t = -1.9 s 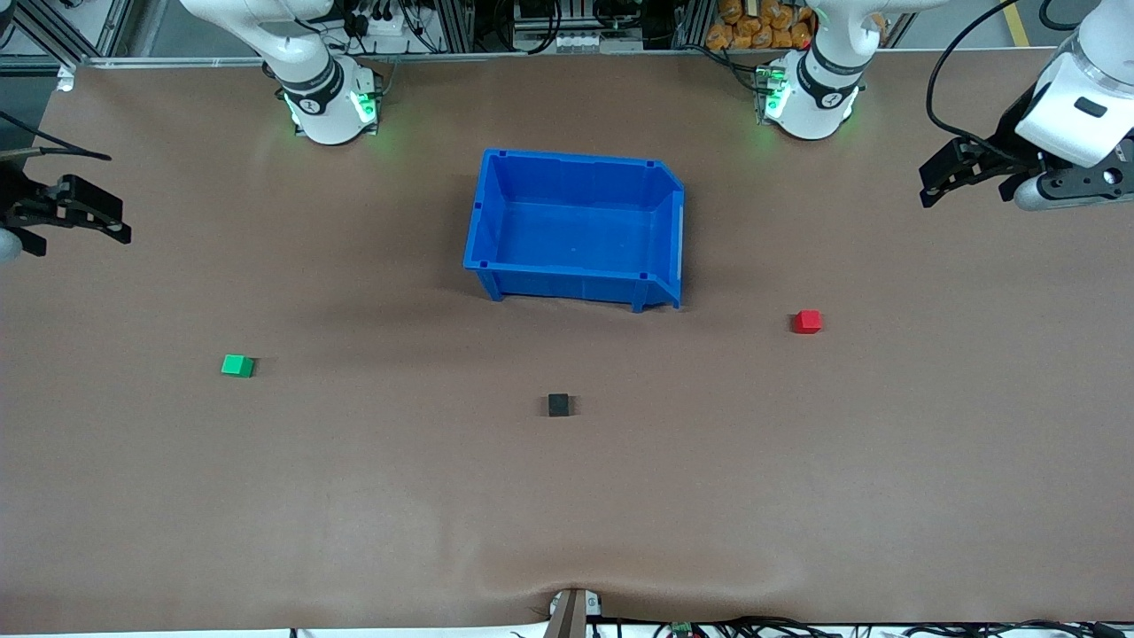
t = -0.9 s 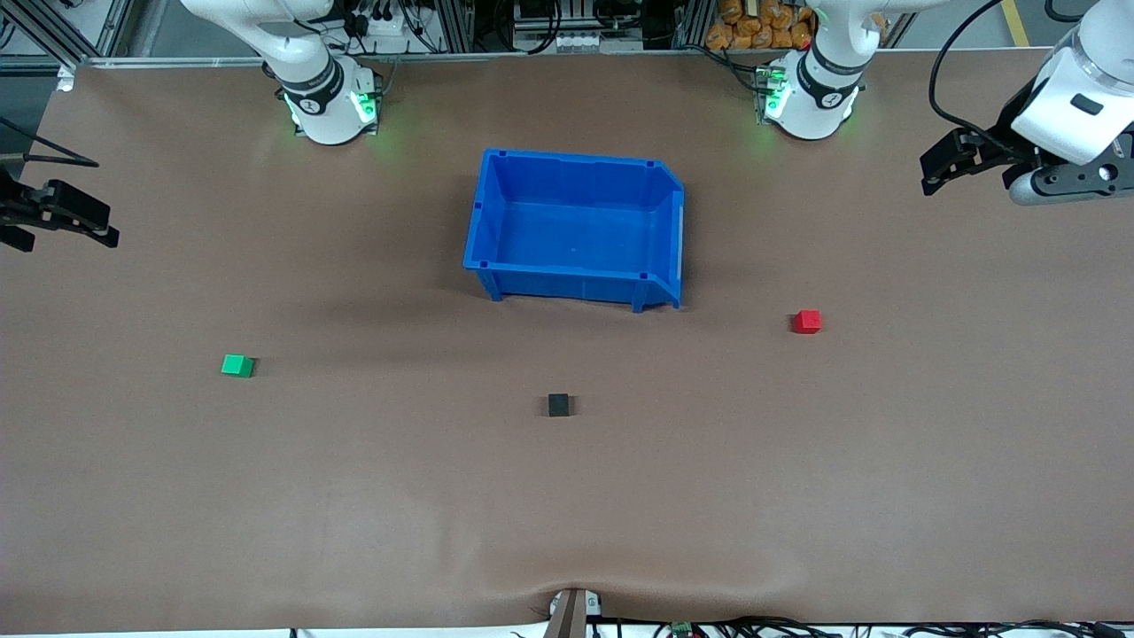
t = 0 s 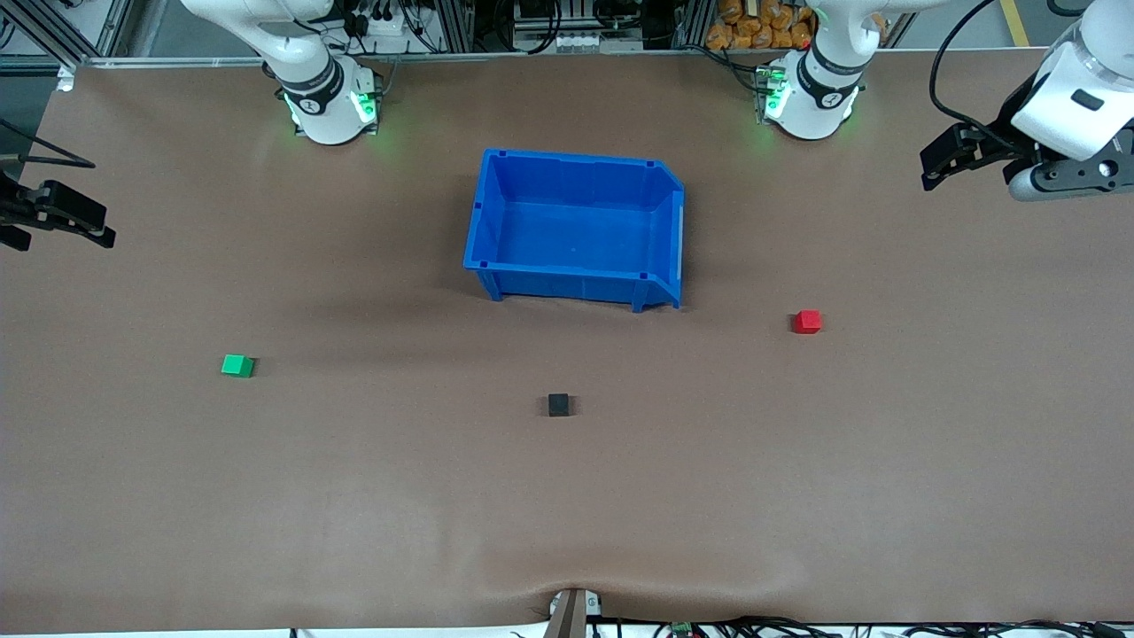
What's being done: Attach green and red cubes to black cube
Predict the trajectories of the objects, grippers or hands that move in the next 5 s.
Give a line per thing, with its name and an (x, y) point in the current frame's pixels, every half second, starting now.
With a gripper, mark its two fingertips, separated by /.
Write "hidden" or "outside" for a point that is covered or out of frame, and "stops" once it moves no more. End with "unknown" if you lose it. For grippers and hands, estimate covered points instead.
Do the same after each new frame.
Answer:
robot's left gripper: (939, 195)/(1016, 187) (920, 220)/(992, 213) (894, 255)/(960, 250) (880, 281)/(941, 276) (855, 303)/(910, 298) (826, 323)/(873, 314) (807, 320)/(852, 314) (797, 326)/(841, 321) (799, 329)/(839, 324) (800, 333)/(835, 329) (805, 334)/(823, 330)

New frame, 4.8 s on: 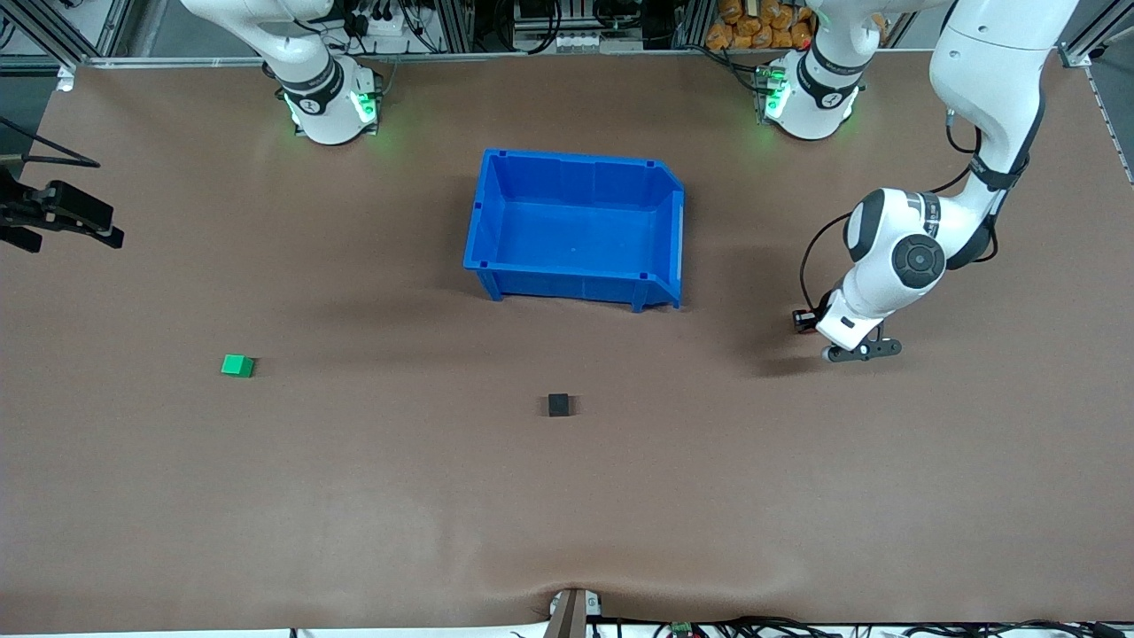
red cube: hidden hidden (765, 386) (713, 398) (650, 405) (618, 399) (587, 394) (584, 399) stops
robot's left gripper: (807, 333)/(826, 330) (802, 342)/(820, 337) (801, 380)/(816, 369) (724, 424)/(731, 406) (644, 416)/(646, 396) (595, 396)/(595, 376) (592, 401)/(592, 382) (592, 408)/(592, 389) (590, 413)/(591, 394) (590, 416)/(591, 396) (589, 419)/(592, 377)
robot's right gripper: (42, 244)/(118, 240) (42, 244)/(118, 241) (43, 245)/(118, 241) (43, 245)/(118, 241) (43, 245)/(118, 241) (42, 245)/(118, 241) (42, 245)/(118, 241) (43, 245)/(118, 241) (62, 263)/(135, 259) (101, 303)/(166, 302) (96, 311)/(161, 311)

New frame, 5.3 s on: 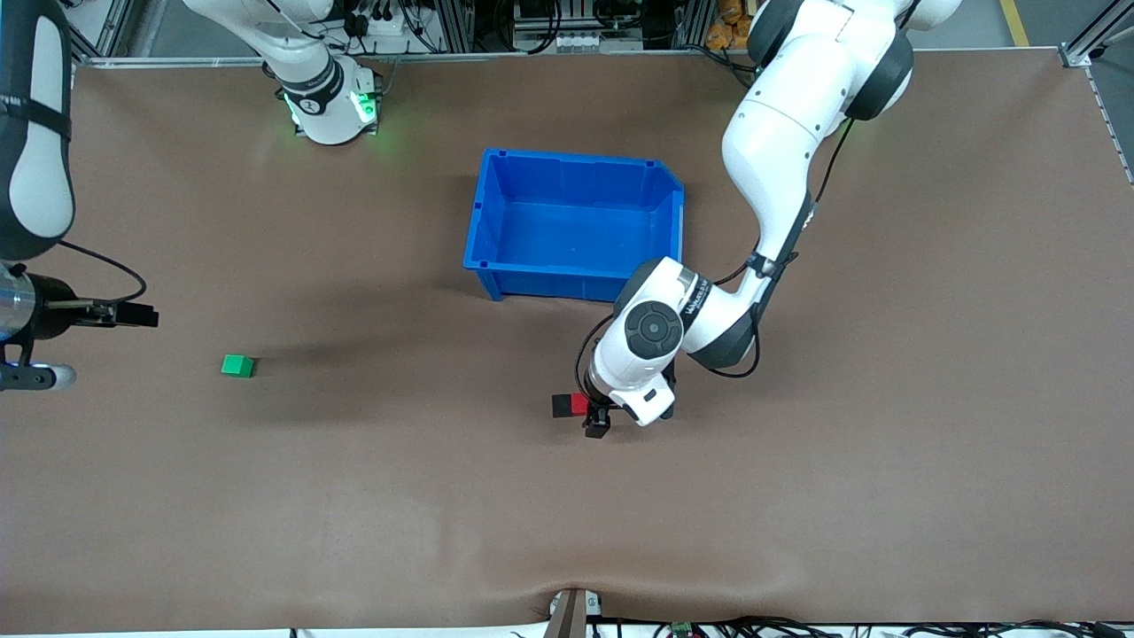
green cube: (237, 365) (237, 365) (237, 365) (237, 365) (239, 363) (292, 371) (398, 385) (494, 397) (529, 405) (540, 407) (546, 404)
robot's left gripper: (592, 423)/(595, 375) (614, 419)/(623, 367) (713, 410)/(743, 360) (835, 375)/(890, 337) (883, 364)/(945, 335) (922, 327)/(990, 305) (977, 288)/(1053, 273) (966, 274)/(1045, 264) (971, 242)/(1051, 233) stops
robot's right gripper: (91, 316)/(154, 318) (153, 345)/(207, 347) (195, 371)/(241, 375) (219, 366)/(255, 370) (232, 365)/(250, 367) (279, 366)/(297, 375) (402, 368)/(411, 387) (501, 386)/(501, 407) (528, 396)/(526, 416) (544, 398)/(542, 417) (539, 392)/(534, 437)

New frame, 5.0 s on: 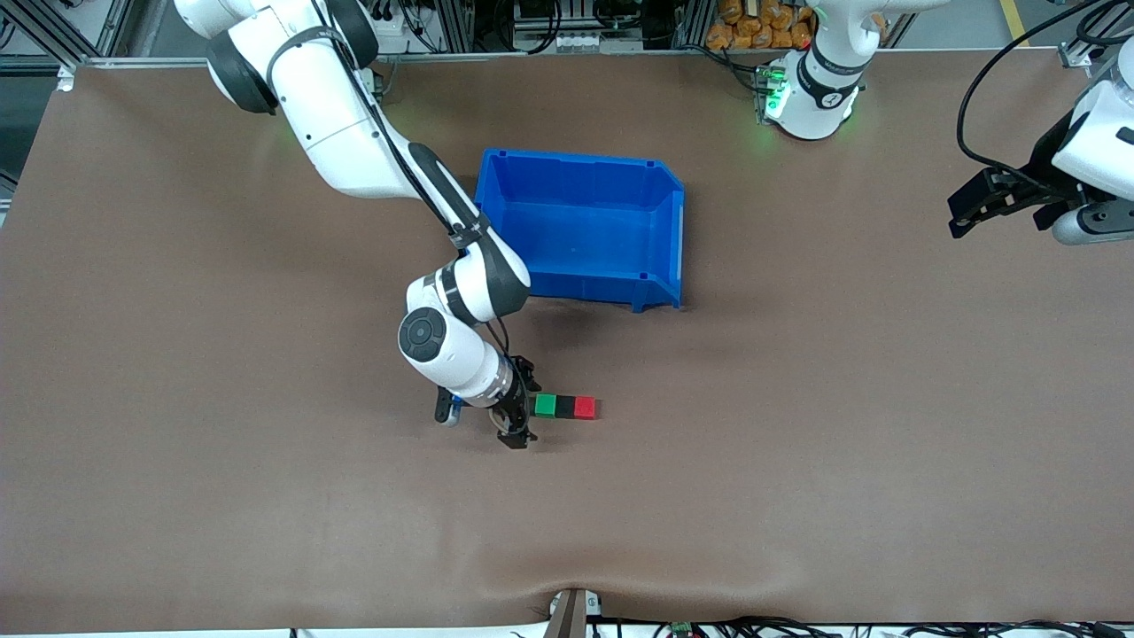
robot's right gripper: (539, 393)/(535, 436) (455, 389)/(457, 440) (308, 393)/(336, 439) (132, 356)/(200, 367) (97, 283)/(170, 275) (91, 260)/(166, 251) (98, 254)/(163, 256) (63, 241)/(132, 247) (52, 240)/(120, 247) stops

